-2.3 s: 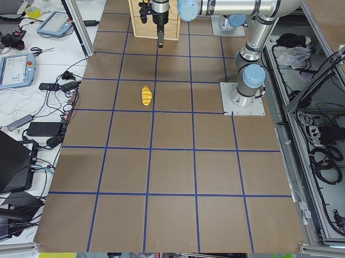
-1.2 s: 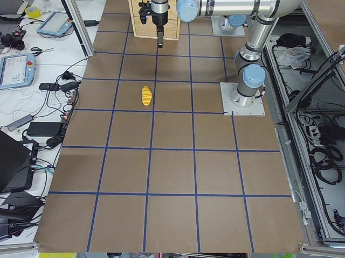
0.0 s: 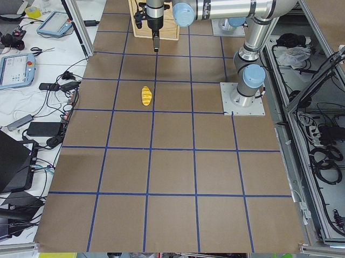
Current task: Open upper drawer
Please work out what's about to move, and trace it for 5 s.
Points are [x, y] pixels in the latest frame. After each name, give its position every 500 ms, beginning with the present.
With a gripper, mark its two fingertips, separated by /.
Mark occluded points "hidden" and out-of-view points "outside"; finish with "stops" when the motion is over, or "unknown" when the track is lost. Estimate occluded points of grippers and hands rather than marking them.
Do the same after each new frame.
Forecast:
robot's left gripper: [159, 53]/[157, 41] [155, 44]/[153, 31] [153, 33]/[151, 21] [153, 25]/[151, 12] [152, 22]/[150, 10] [153, 21]/[151, 8] stops

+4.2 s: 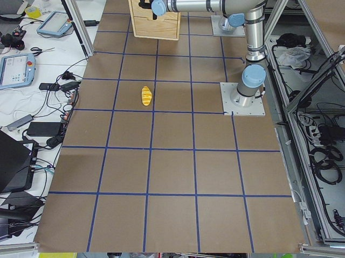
wooden drawer with black handle: [155, 3] [155, 3] [155, 3] [155, 3] [155, 3] [154, 4] [154, 5] [154, 7] [153, 10] [153, 13] [152, 15]
robot's left gripper: [154, 19]/[153, 6] [155, 20]/[153, 8] [154, 21]/[153, 8] [153, 21]/[153, 8] [152, 22]/[152, 10] [151, 23]/[151, 11] [148, 24]/[148, 12] [146, 27]/[146, 16] [143, 30]/[143, 18] [141, 32]/[141, 20] [139, 35]/[139, 23]

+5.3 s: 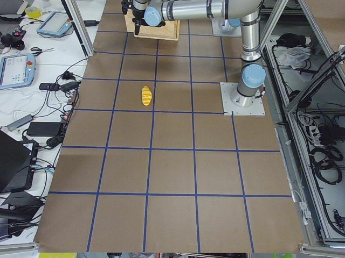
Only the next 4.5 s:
robot's left gripper: [138, 36]/[138, 25] [137, 38]/[137, 26] [137, 39]/[137, 27] [137, 41]/[137, 29] [137, 43]/[137, 31] [141, 48]/[141, 36] [151, 53]/[150, 41] [154, 54]/[154, 43] [157, 50]/[157, 39] [157, 50]/[157, 39]

